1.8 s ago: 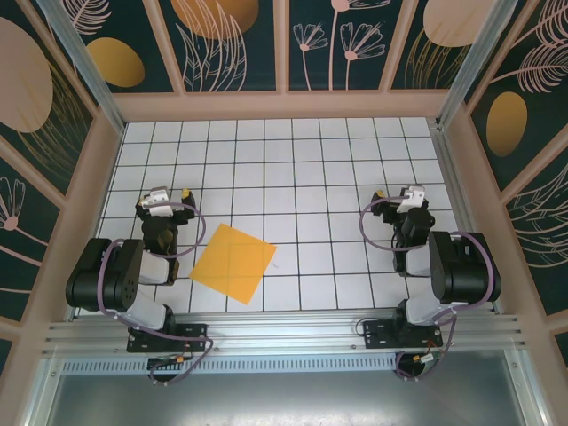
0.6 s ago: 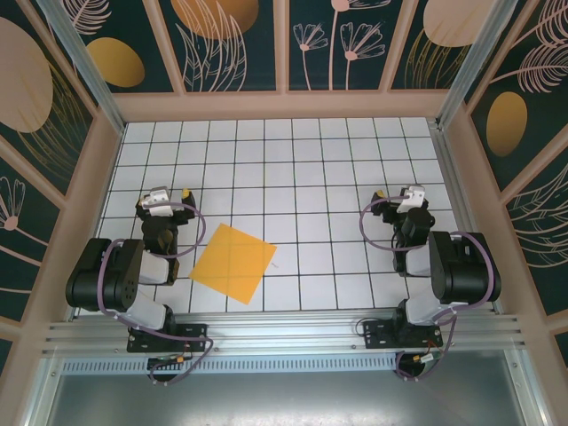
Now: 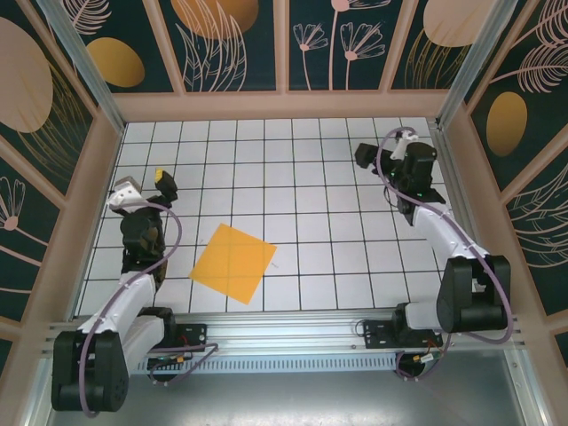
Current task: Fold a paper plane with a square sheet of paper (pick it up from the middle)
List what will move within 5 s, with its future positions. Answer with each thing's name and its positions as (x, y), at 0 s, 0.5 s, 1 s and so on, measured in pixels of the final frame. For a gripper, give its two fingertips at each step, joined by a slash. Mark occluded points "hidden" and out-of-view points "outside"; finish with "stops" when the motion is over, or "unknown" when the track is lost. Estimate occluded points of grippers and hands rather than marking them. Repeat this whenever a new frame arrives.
orange paper sheet: (233, 263) (233, 263) (257, 251) (281, 240) (304, 229) stops
robot's left gripper: (126, 185)/(158, 171) (155, 211)/(177, 193) (155, 222)/(176, 203) (182, 223)/(200, 207) (211, 229)/(231, 218) (220, 222)/(242, 214) (223, 224)/(244, 217) (229, 226)/(249, 219) (234, 231)/(252, 224) stops
robot's right gripper: (362, 147)/(387, 154) (227, 245)/(248, 237) (221, 254)/(241, 247) (281, 223)/(302, 224) (293, 208)/(324, 208) (287, 225)/(313, 222) (291, 229)/(317, 225) (290, 232)/(317, 228) (288, 226)/(315, 222) (289, 229)/(315, 225) (292, 228)/(313, 224)

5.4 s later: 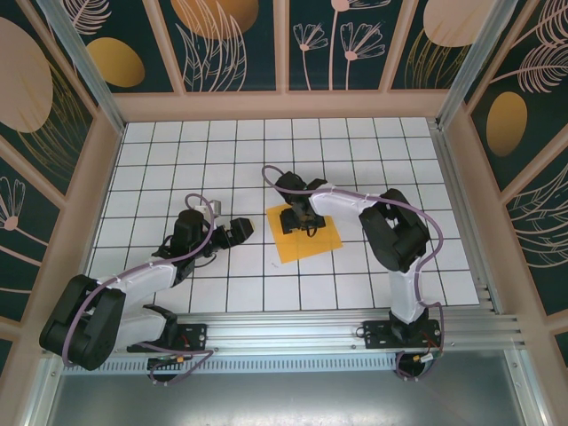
orange paper sheet: (304, 229) (302, 229) (301, 229) (297, 229) (293, 230) (294, 230) (302, 230) (308, 231) (315, 233) stops
robot's left gripper: (234, 232)/(253, 225) (236, 233)/(254, 226) (236, 234)/(254, 227) (234, 233)/(253, 226) (231, 226)/(249, 220) (240, 228)/(257, 223) (253, 230)/(268, 226) (266, 229)/(279, 226) (284, 231)/(294, 228) stops
robot's right gripper: (291, 228)/(313, 224) (289, 230)/(316, 223) (292, 229)/(312, 223) (293, 223)/(303, 221) (282, 217)/(291, 218) (295, 225)/(309, 229) (305, 225)/(320, 229) (318, 222)/(335, 227) (323, 226)/(337, 229) stops

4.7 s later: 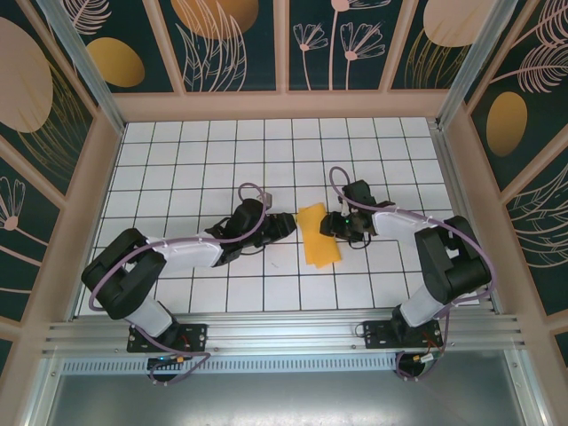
robot's left gripper: (286, 227)/(295, 223) (286, 230)/(296, 225) (288, 230)/(297, 226) (288, 231)/(297, 226) (289, 231)/(297, 227) (290, 231)/(298, 228) (286, 228)/(294, 224) (282, 226)/(288, 223) (305, 224)/(308, 222) (309, 227)/(311, 226) (306, 234)/(307, 233)

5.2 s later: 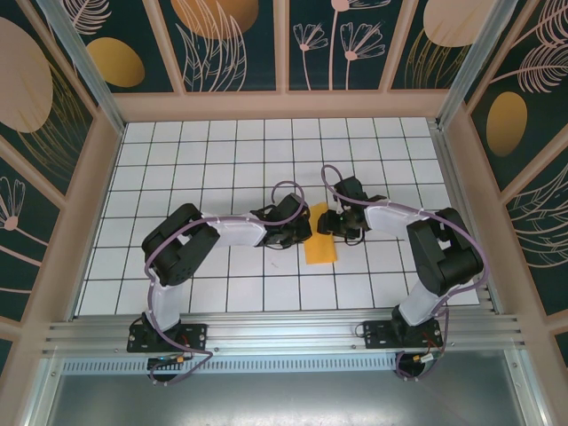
robot's right gripper: (322, 230)/(337, 233) (322, 224)/(339, 228) (321, 221)/(325, 222) (325, 232)/(329, 233) (325, 230)/(330, 232) (327, 244)/(331, 246) (327, 238)/(331, 240) (329, 251)/(333, 253) (330, 257)/(334, 259) (332, 255)/(336, 257) (332, 230)/(335, 232)

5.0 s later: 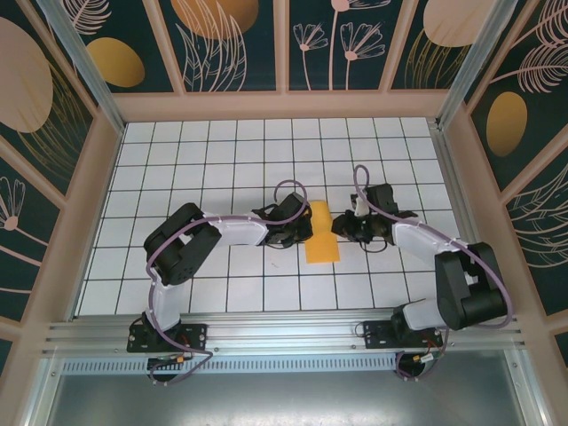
robot's right gripper: (332, 229)/(335, 231) (333, 233)/(336, 235) (328, 217)/(331, 218) (328, 221)/(332, 223) (327, 214)/(330, 216) (326, 202)/(329, 204) (327, 205)/(330, 207) (324, 199)/(328, 200) (324, 201)/(328, 202) (326, 217)/(329, 219) (327, 217)/(330, 219)

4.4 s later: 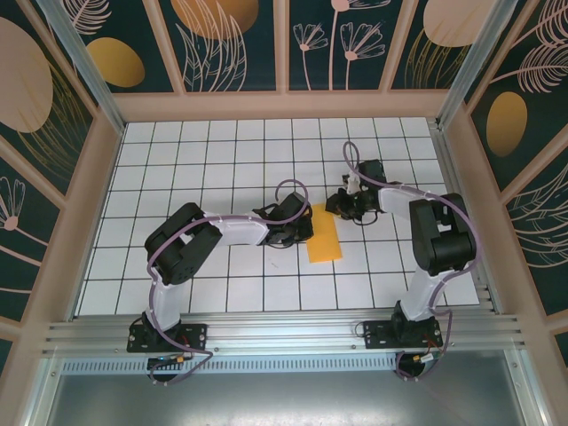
robot's left gripper: (308, 233)/(308, 233) (308, 233)/(308, 233) (308, 233)/(308, 233) (308, 233)/(308, 233) (308, 233)/(308, 233) (308, 233)/(308, 233) (299, 235)/(303, 234) (284, 228)/(292, 225) (284, 230)/(296, 226) (290, 236)/(304, 231) (295, 235)/(308, 230)
robot's right gripper: (325, 209)/(329, 211) (326, 215)/(330, 217) (329, 231)/(333, 233) (330, 244)/(334, 246) (331, 253)/(335, 255) (331, 252)/(335, 254) (324, 260)/(329, 262) (328, 215)/(331, 217) (325, 211)/(329, 213) (325, 212)/(329, 214) (325, 206)/(329, 208)

